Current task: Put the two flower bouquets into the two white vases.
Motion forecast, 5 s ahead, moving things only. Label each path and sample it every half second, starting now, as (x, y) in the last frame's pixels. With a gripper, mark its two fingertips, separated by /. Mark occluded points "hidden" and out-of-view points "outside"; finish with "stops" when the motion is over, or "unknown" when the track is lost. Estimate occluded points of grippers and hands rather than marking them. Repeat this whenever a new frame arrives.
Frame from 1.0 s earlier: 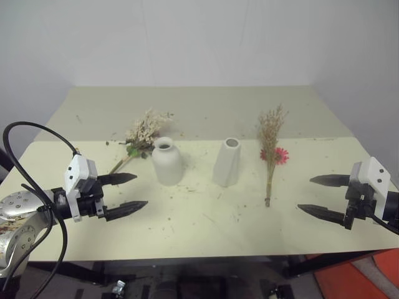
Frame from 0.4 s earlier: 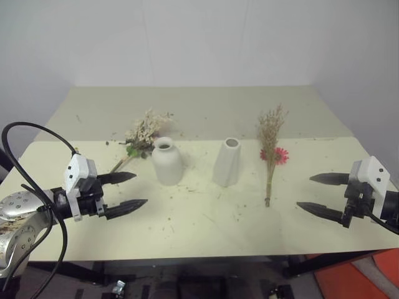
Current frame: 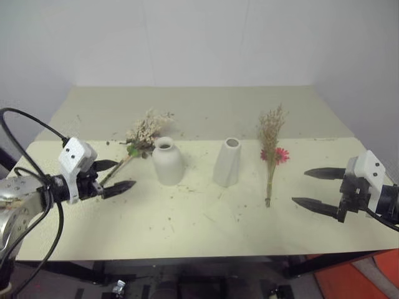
bouquet with pink roses and white sprigs: (140, 141) (140, 141) (140, 141) (141, 121) (144, 42) (161, 26) (168, 42) (171, 57) (181, 81) (185, 94) (185, 96)
left gripper: (136, 182)/(119, 163) (133, 164)/(116, 158) (137, 166)/(120, 157) (135, 153)/(129, 148) (152, 87)/(149, 85) (172, 72)/(168, 69) (176, 90)/(173, 88) (180, 106)/(175, 103) (181, 126)/(171, 117) (176, 150)/(165, 130) (185, 167)/(182, 142)
right gripper: (292, 199)/(304, 173) (278, 178)/(289, 149) (274, 182)/(285, 153) (277, 184)/(289, 155) (272, 176)/(284, 147) (264, 163)/(275, 132) (265, 168)/(278, 137) (265, 169)/(278, 138) (264, 171)/(277, 140) (266, 169)/(280, 143) (272, 165)/(289, 148)

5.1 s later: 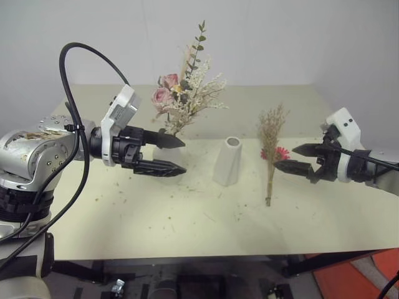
bouquet with pink roses and white sprigs: (185, 97) (185, 96) (183, 95) (179, 96) stops
dried brown bouquet with red flowers: (272, 148) (272, 148) (256, 153) (282, 93) (298, 35) (253, 35) (241, 56) (241, 75) (250, 99) (247, 101) (247, 101)
left gripper: (186, 171)/(186, 145) (193, 162)/(185, 136) (194, 174)/(186, 144) (186, 173)/(178, 144) (180, 174)/(172, 145) (179, 174)/(171, 145) (178, 174)/(170, 145) (178, 174)/(170, 145) (178, 174)/(170, 145) (175, 174)/(167, 145) (167, 175)/(158, 148)
right gripper: (273, 164)/(291, 149) (259, 178)/(278, 174) (266, 176)/(272, 174) (273, 133)/(278, 132) (271, 91)/(276, 91) (232, 94)/(237, 93) (226, 112)/(230, 112) (224, 126)/(232, 124) (224, 142)/(247, 135) (253, 170)/(269, 151) (279, 188)/(291, 164)

